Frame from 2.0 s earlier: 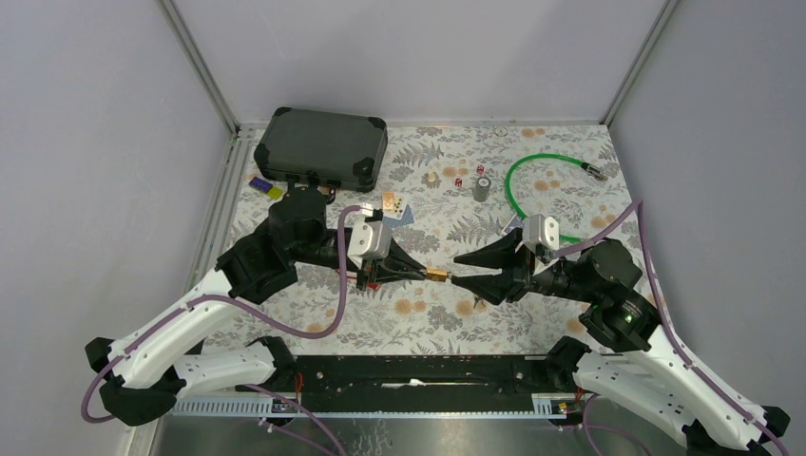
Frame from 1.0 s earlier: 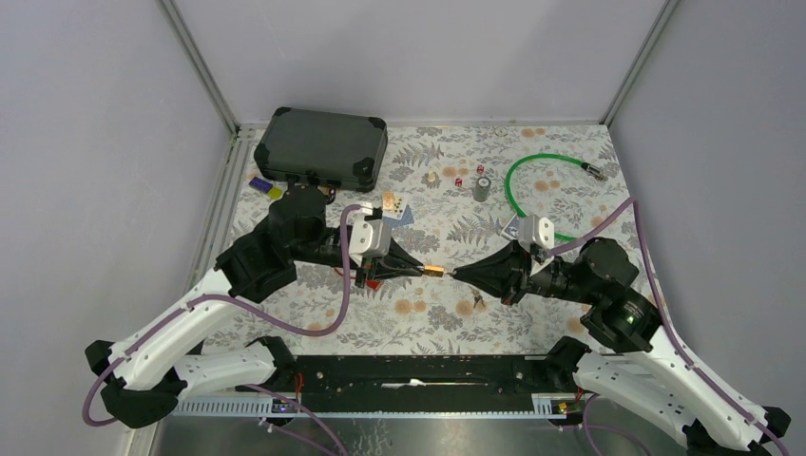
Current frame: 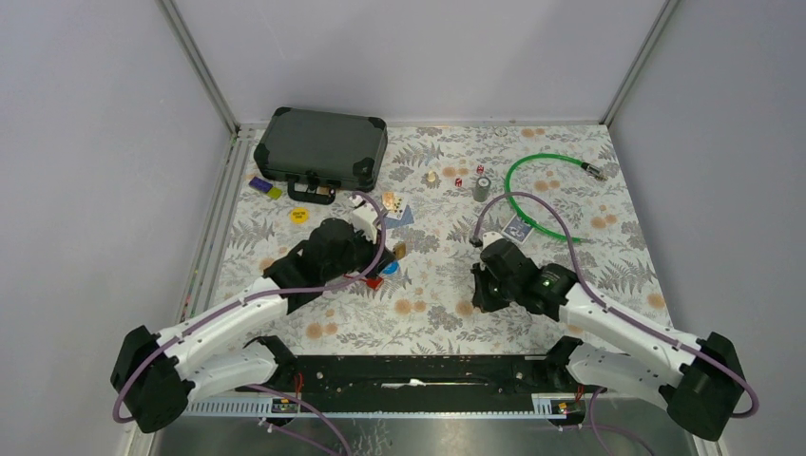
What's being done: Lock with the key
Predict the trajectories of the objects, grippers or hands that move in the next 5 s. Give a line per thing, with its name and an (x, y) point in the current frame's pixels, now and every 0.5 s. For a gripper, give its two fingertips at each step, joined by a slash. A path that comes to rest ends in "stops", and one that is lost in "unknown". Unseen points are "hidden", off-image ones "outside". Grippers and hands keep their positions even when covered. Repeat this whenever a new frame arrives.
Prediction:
small brass padlock: (399, 251) (398, 253) (386, 263) hidden hidden (366, 263) stops
green cable lock: (549, 193) (549, 193) (549, 193) (549, 193) (549, 193) (549, 193) (549, 193) (549, 193) (550, 193) (556, 193) (580, 188)
cable lock keys: (602, 176) (602, 176) (602, 176) (602, 176) (602, 176) (602, 176) (602, 176) (602, 176) (603, 176) (609, 179) (626, 201)
robot's left gripper: (395, 256)/(395, 256) (394, 256)/(395, 257) (384, 268)/(385, 269) (363, 268)/(365, 268) (340, 265)/(366, 264) (327, 251)/(362, 247) (329, 248)/(363, 244) (336, 250)/(369, 246) (341, 248)/(374, 245) (345, 248)/(377, 245) (346, 242)/(378, 240)
robot's right gripper: (475, 301)/(475, 301) (476, 300)/(486, 298) (472, 292)/(483, 290) (469, 290)/(481, 287) (467, 288)/(481, 285) (481, 252)/(501, 252) (479, 215)/(506, 216) (506, 207)/(530, 208) (503, 196)/(521, 196) (512, 198)/(516, 198) (542, 170)/(547, 170)

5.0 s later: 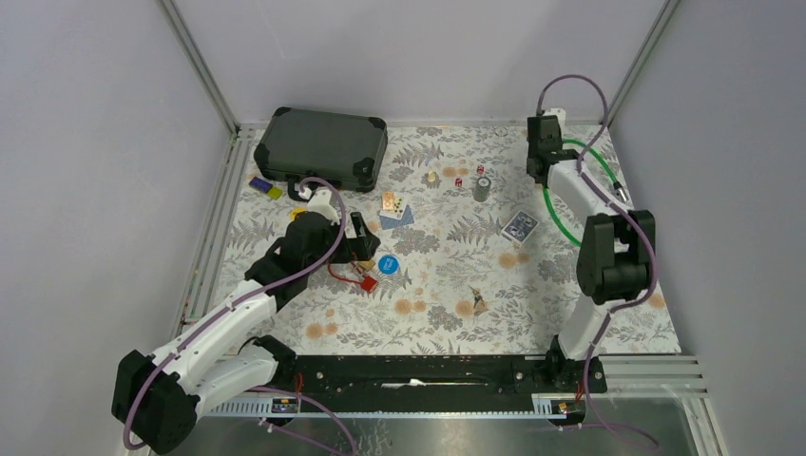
green cable lock: (581, 188) (559, 159) (520, 158) (488, 174) (457, 189) (451, 204) (452, 204) (451, 200) (452, 198) (447, 196) (432, 198)
cable lock keys: (626, 202) (528, 181) (505, 193) (461, 216) (418, 239) (404, 258) (407, 248) (405, 248) (408, 256) (406, 255) (400, 252)
robot's left gripper: (346, 241)/(378, 240) (339, 199)/(373, 204) (326, 178)/(362, 199) (342, 187)/(371, 220) (349, 193)/(376, 227) (366, 190)/(386, 228) (385, 199)/(395, 232) (394, 210)/(398, 234) (397, 222)/(398, 226) (389, 207)/(391, 210) (384, 205)/(386, 208)
robot's right gripper: (543, 169)/(548, 169) (564, 120)/(569, 121) (491, 114)/(495, 113) (464, 139)/(466, 136) (473, 165)/(472, 161) (487, 183)/(485, 177) (486, 182)/(484, 177) (487, 176)/(486, 171) (490, 177)/(489, 171) (484, 168)/(484, 164) (475, 190)/(479, 173)

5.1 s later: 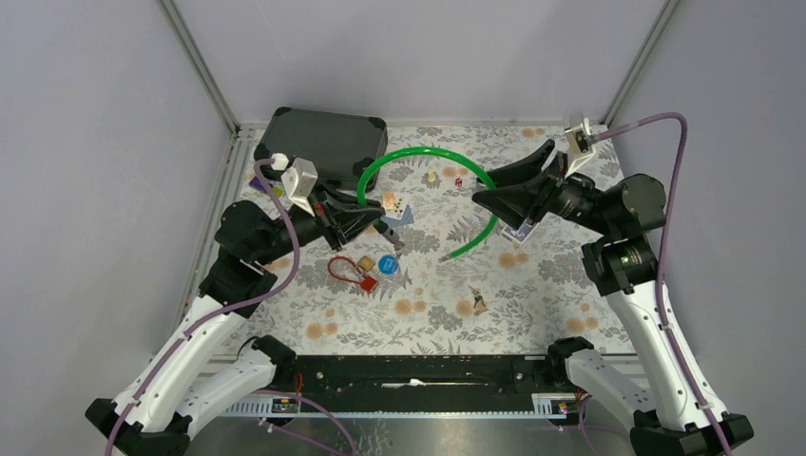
green cable lock: (428, 199) (426, 188) (420, 176) (418, 172) (414, 157) (379, 146) (376, 145) (373, 144) (370, 143) (367, 142) (361, 143)
cable lock keys: (398, 251) (399, 246) (397, 237) (397, 237) (399, 232) (389, 218) (389, 216) (389, 214) (388, 214) (384, 216) (381, 218)
robot's left gripper: (382, 204)/(384, 207) (379, 199)/(381, 202) (374, 193)/(377, 196) (374, 192)/(376, 195) (377, 186)/(380, 189) (362, 174)/(365, 176) (359, 173)/(362, 175) (360, 175)/(363, 178) (360, 175)/(363, 177) (355, 171)/(358, 173) (351, 171)/(354, 172)
robot's right gripper: (473, 194)/(478, 176) (468, 195)/(477, 186) (462, 205)/(469, 199) (462, 203)/(466, 201) (453, 184)/(456, 182) (398, 187)/(401, 185) (399, 176)/(402, 174) (403, 168)/(407, 165) (399, 168)/(402, 166) (395, 170)/(398, 168) (387, 177)/(390, 175)

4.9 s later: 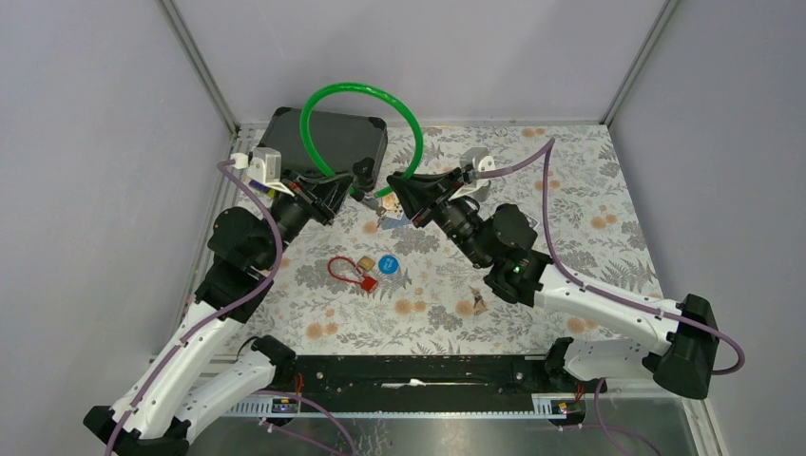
green cable lock: (361, 142) (361, 145) (374, 144) (373, 141) (372, 137) (362, 127) (371, 127) (378, 126) (379, 127) stops
cable lock keys: (382, 218) (380, 222) (382, 223) (381, 222) (384, 222) (391, 216) (400, 218) (404, 215) stops
robot's left gripper: (351, 171)/(354, 172) (351, 174)/(354, 175) (351, 176)/(355, 177) (351, 176)/(354, 177) (352, 173)/(355, 174) (352, 168)/(354, 169) (364, 169)/(365, 169) (368, 169)/(369, 170) stops
robot's right gripper: (388, 176)/(392, 174) (385, 180)/(388, 178) (388, 189)/(399, 182) (406, 206)/(418, 196) (406, 202)/(417, 193) (411, 211)/(412, 204) (410, 217)/(410, 213) (403, 219)/(404, 213) (405, 215)/(406, 208) (412, 219)/(415, 209) (408, 220)/(411, 211)

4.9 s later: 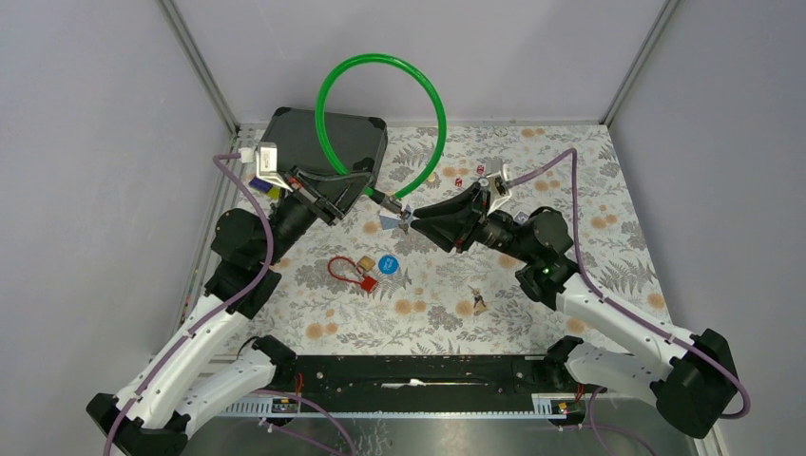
green cable lock: (382, 130) (392, 134) (395, 135) (395, 135) (393, 134) (398, 137) (398, 138) (401, 141) (406, 141) (407, 141) (400, 139)
robot's right gripper: (411, 221)/(414, 211) (406, 219)/(408, 211) (406, 217)/(407, 213) (408, 218)/(409, 214) (407, 218)/(407, 218) (399, 217)/(399, 217) (404, 213)/(404, 213) (404, 207)/(404, 207) (397, 219)/(412, 203) (392, 217)/(410, 200) (410, 194)/(410, 194)

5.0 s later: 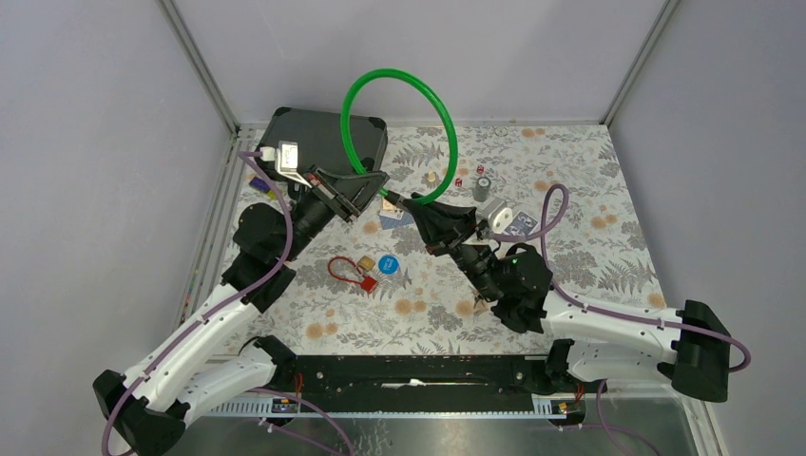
green cable lock: (399, 139) (402, 141) (405, 144) (405, 144) (409, 145) (413, 149) (417, 154) (410, 149) (395, 162) (386, 197) (374, 232)
cable lock keys: (414, 214) (418, 218) (417, 227) (416, 228) (414, 228) (417, 229) (424, 236) (434, 249) (450, 266) (471, 290) (475, 299)
robot's left gripper: (384, 172)/(386, 173) (389, 176)/(391, 177) (387, 178)/(389, 178) (387, 178)/(389, 178) (388, 178)/(390, 179) (390, 181)/(392, 182) (394, 186)/(396, 187) (387, 181)/(389, 181) (371, 189)/(374, 188) (364, 219)/(367, 218) (349, 274)/(352, 272)
robot's right gripper: (410, 194)/(411, 193) (413, 201)/(423, 193) (410, 228)/(426, 209) (404, 234)/(414, 221) (411, 225)/(411, 225) (414, 226)/(414, 226) (422, 233)/(422, 233) (432, 244)/(432, 244) (460, 273)/(460, 273) (477, 282)/(493, 280) (472, 271)/(488, 268)

